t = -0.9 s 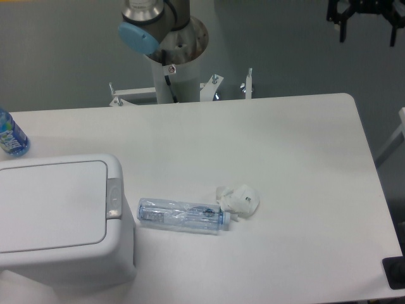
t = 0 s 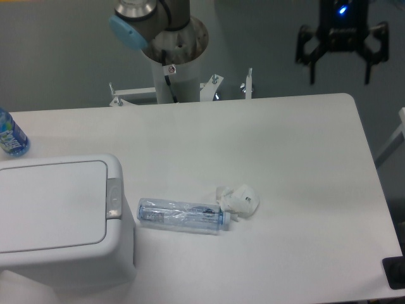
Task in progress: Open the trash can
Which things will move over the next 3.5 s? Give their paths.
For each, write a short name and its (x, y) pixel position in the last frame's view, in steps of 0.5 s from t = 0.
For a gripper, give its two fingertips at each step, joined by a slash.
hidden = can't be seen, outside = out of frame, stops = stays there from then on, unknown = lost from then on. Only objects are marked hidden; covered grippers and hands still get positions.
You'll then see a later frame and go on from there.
white trash can lid: (52, 205) (52, 205) (52, 205) (52, 205) (52, 205) (44, 205) (27, 206) (10, 206)
gripper: (368, 80)/(317, 81) (306, 135)/(254, 140) (236, 179)/(186, 182) (189, 205)/(138, 205) (173, 208)/(122, 206) (172, 211)/(121, 209) stops

